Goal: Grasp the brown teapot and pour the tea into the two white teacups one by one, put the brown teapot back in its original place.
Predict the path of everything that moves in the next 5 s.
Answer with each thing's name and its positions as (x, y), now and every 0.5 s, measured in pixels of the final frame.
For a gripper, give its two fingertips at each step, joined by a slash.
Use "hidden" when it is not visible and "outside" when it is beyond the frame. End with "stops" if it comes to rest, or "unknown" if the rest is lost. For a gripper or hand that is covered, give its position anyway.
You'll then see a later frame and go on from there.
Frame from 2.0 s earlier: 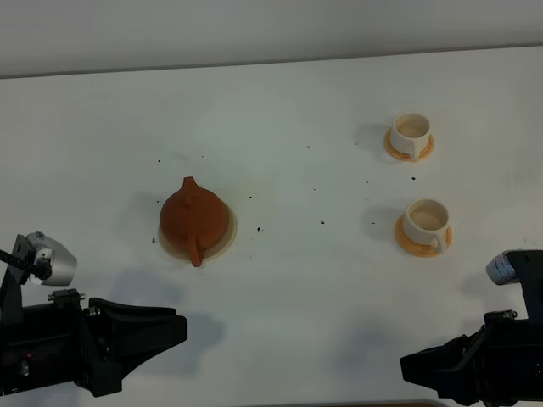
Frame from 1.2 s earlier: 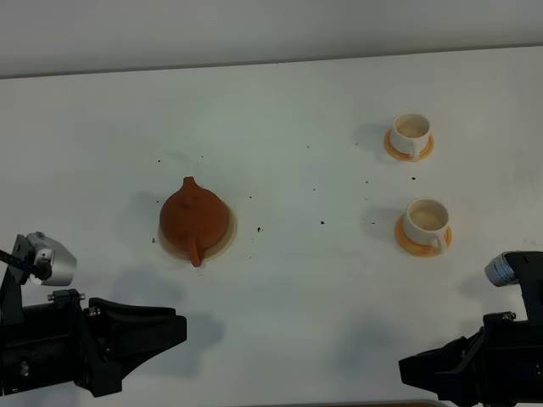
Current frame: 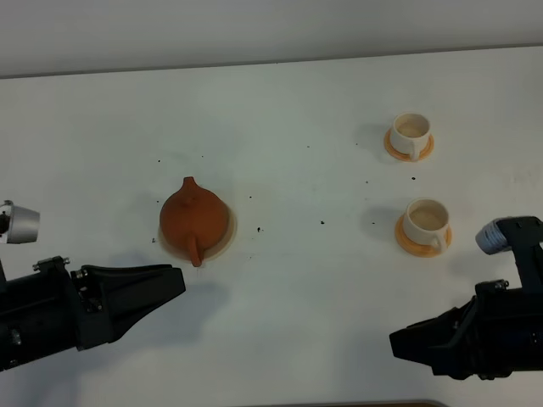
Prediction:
left gripper: (182, 277)/(184, 282) (177, 237)/(178, 242) (165, 215)/(165, 220) (164, 216)/(165, 221) (164, 217)/(165, 222) (161, 213)/(162, 218) (159, 210)/(160, 215) (156, 208)/(157, 213) (175, 194)/(176, 200) (216, 182)/(222, 187) (195, 210)/(218, 212)
right gripper: (391, 343)/(393, 348) (449, 311)/(452, 318) outside outside outside outside outside outside outside outside outside

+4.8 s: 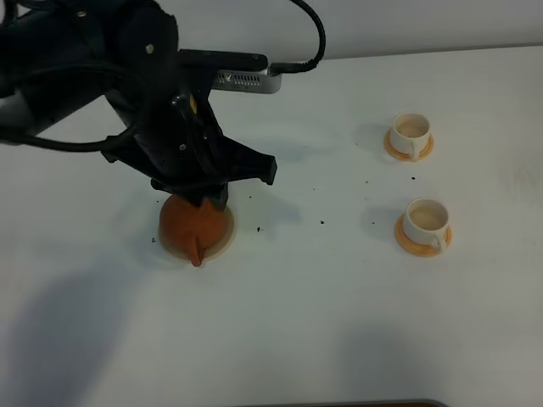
brown clay teapot: (194, 220) (194, 220) (194, 220) (194, 220) (194, 220) (194, 220) (194, 220) (196, 218) (194, 218) (190, 215) (183, 198)
left gripper: (199, 206)/(221, 209) (188, 219)/(211, 219) (176, 239)/(203, 236) (163, 264)/(199, 258) (168, 259)/(203, 253) (173, 257)/(208, 250) (178, 255)/(211, 248) (189, 254)/(204, 250) (186, 253)/(200, 250) (169, 246)/(183, 248) (159, 228)/(172, 231)

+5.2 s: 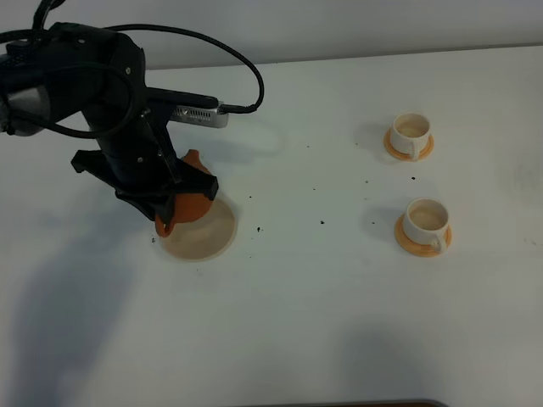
brown clay teapot: (180, 191) (208, 160) (237, 131) (284, 118) (338, 105) (354, 107) (371, 94) (375, 86) (380, 82) (384, 81) (388, 82)
left gripper: (154, 220)/(167, 224) (171, 181)/(179, 188) (194, 139)/(199, 148) (246, 122)/(250, 131) (303, 105)/(305, 113) (320, 100)/(321, 109) (339, 82)/(339, 90) (346, 68)/(344, 77) (355, 62)/(353, 69) (363, 57)/(360, 64) (372, 56)/(367, 63)

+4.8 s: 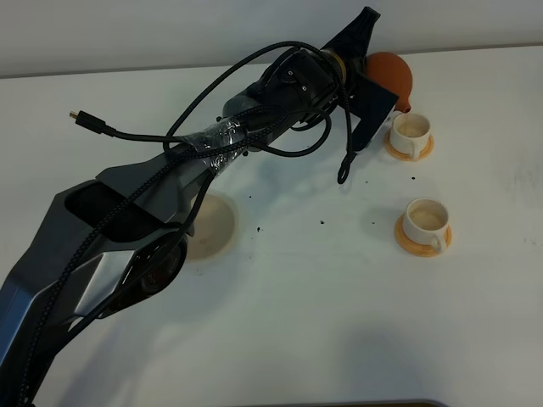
brown clay teapot: (385, 81) (393, 84) (400, 80) (404, 73) (404, 70) (403, 70) (400, 69) (402, 70) (404, 72) (403, 74) (399, 76)
left gripper: (367, 55)/(363, 62) (378, 57)/(374, 64) (385, 53)/(380, 58) (391, 45)/(386, 51) (391, 42)/(386, 48) (390, 42)/(385, 48) (389, 40)/(384, 46) (391, 42)/(386, 47) (393, 43)/(388, 48) (391, 46)/(386, 52) (380, 52)/(376, 58)

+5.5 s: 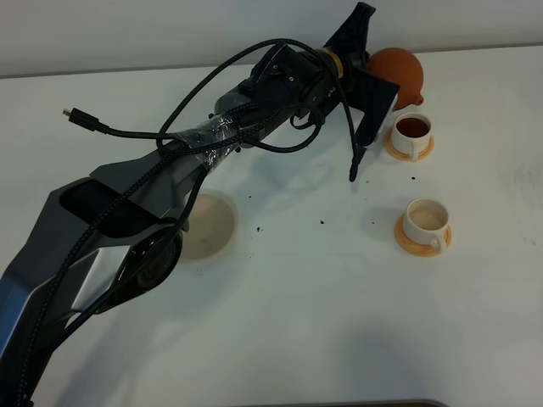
brown clay teapot: (395, 79) (387, 100) (380, 120) (373, 141) (372, 150) (373, 147) (371, 141) (336, 172) (350, 177) (378, 163) (396, 151)
left gripper: (369, 58)/(366, 65) (357, 91)/(357, 98) (345, 123)/(349, 131) (333, 156)/(341, 164) (329, 159)/(335, 168) (329, 148)/(333, 158) (325, 136)/(328, 147) (295, 160)/(294, 171) (313, 161)/(311, 171) (344, 145)/(341, 154) (364, 130)/(361, 138)

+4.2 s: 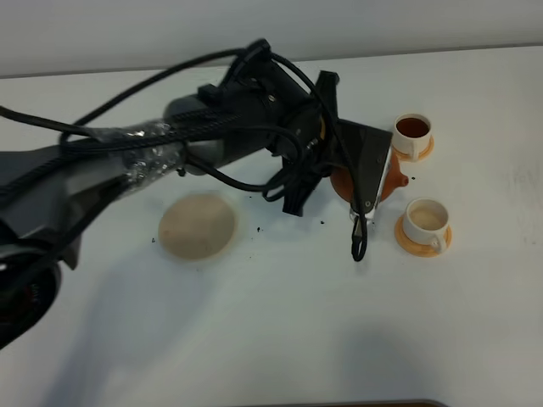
brown clay teapot: (366, 171) (384, 159) (402, 148) (402, 148) (404, 154) (409, 154) (415, 152) (420, 149) (419, 156) (423, 157) (427, 157)
left gripper: (330, 155)/(327, 165) (350, 140)/(347, 149) (371, 125)/(367, 133) (377, 121)/(372, 129) (384, 123)/(379, 130) (390, 122)/(385, 128) (396, 118)/(391, 125) (402, 115)/(396, 121) (408, 120)/(402, 125) (416, 120)/(409, 125) (424, 119)/(417, 124)

